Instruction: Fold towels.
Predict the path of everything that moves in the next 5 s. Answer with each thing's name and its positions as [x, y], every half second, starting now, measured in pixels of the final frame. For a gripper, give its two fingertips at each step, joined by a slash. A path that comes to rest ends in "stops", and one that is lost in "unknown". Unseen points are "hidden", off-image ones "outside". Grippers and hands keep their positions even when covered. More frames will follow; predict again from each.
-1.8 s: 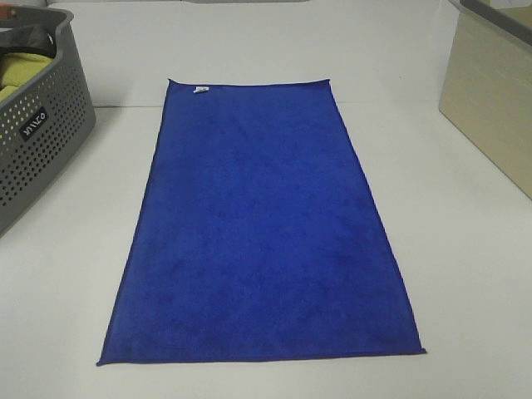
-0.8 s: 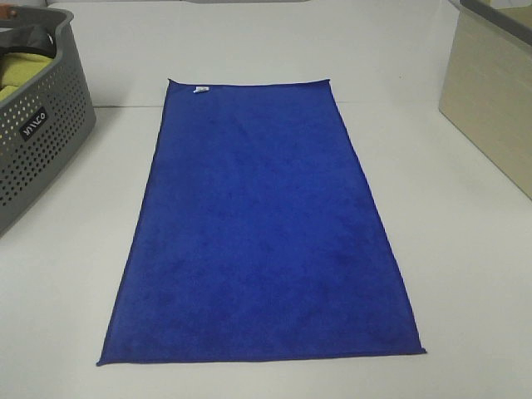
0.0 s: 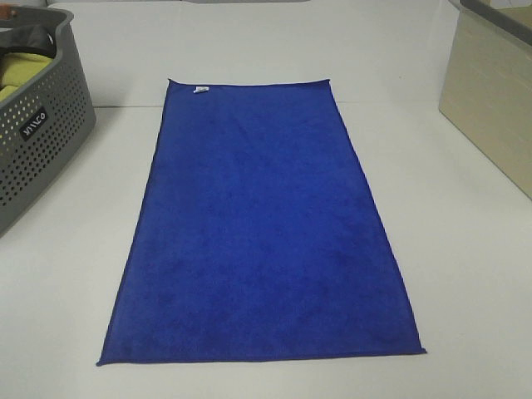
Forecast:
left gripper: outside outside outside outside outside outside [67, 274]/[17, 293] [102, 292]/[58, 311] [145, 288]/[104, 306] [158, 287]/[130, 300] [153, 292]/[143, 300]
right gripper: outside outside outside outside outside outside [446, 279]/[512, 296] [405, 285]/[460, 302] [385, 289]/[432, 311] [361, 287]/[400, 303] [373, 294]/[389, 300]

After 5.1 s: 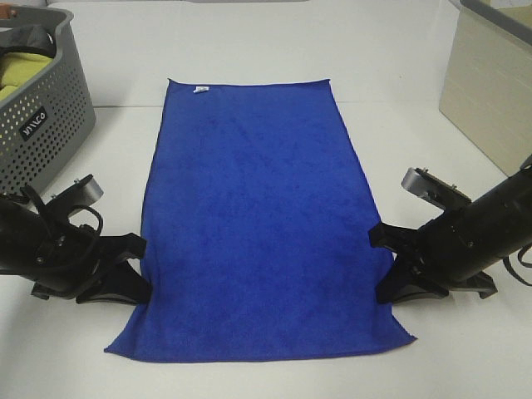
blue towel: [258, 228] [258, 252] [255, 232] [250, 208] [246, 184] [245, 163] stops
left gripper: [151, 293]/[145, 300] [128, 320]/[123, 329] [125, 266]/[120, 274] [123, 206]/[118, 213] [122, 141]/[119, 147] [142, 102]/[138, 107] [154, 101]/[134, 109] [167, 104]/[135, 114] [173, 114]/[140, 128] [158, 151]/[122, 166] [149, 181]/[111, 198]
right gripper: [377, 295]/[389, 300] [391, 306]/[398, 313] [381, 251]/[387, 257] [369, 192]/[374, 197] [356, 132]/[360, 138] [335, 103]/[340, 108] [323, 99]/[346, 106] [314, 99]/[354, 108] [316, 104]/[359, 114] [326, 135]/[369, 146] [332, 166]/[376, 178]

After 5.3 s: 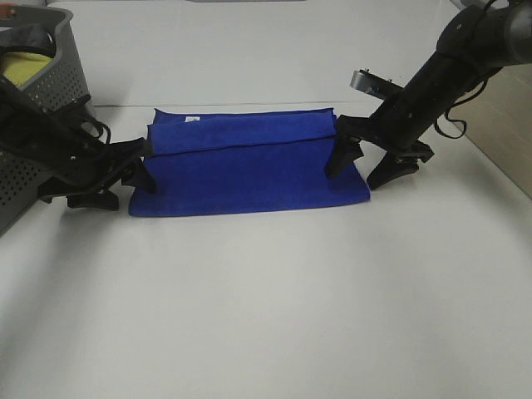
blue towel: [249, 165] [248, 165] [257, 174] [261, 190] [259, 163] stops
left gripper: [155, 188]/[118, 205] [163, 194]/[140, 200] [157, 192]/[150, 197] [150, 200]/[144, 205] [157, 133]/[152, 139] [168, 126]/[152, 136] [180, 128]/[150, 142] [191, 130]/[149, 149] [189, 144]/[145, 161] [183, 153]/[150, 164] [175, 158]/[163, 161]
right gripper: [327, 173]/[370, 185] [331, 186]/[354, 187] [352, 201]/[360, 203] [364, 214]/[371, 215] [353, 150]/[359, 153] [351, 145]/[369, 149] [351, 149]/[382, 155] [350, 153]/[396, 161] [353, 155]/[400, 161] [354, 153]/[401, 159] [353, 149]/[401, 155]

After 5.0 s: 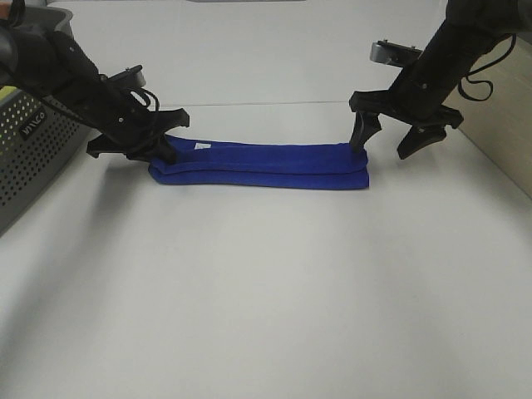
blue towel: [260, 165] [227, 156] [257, 149] [272, 158] [281, 162] [282, 163] [283, 163] [288, 164] stops
left gripper: [175, 158]/[163, 161] [149, 109]/[141, 112] [240, 87]/[233, 90] [290, 103]/[277, 112] [321, 75]/[289, 100] [282, 41]/[253, 66] [243, 7]/[216, 32] [241, 10]/[214, 34] [223, 0]/[194, 13] outside outside
right gripper: [353, 149]/[401, 155] [353, 151]/[401, 157] [353, 153]/[402, 159] [354, 154]/[403, 160] [348, 146]/[396, 155] [306, 133]/[344, 154] [264, 121]/[293, 154] [276, 115]/[301, 152] [278, 109]/[305, 144] [337, 48]/[373, 76] [443, 0]/[469, 16]

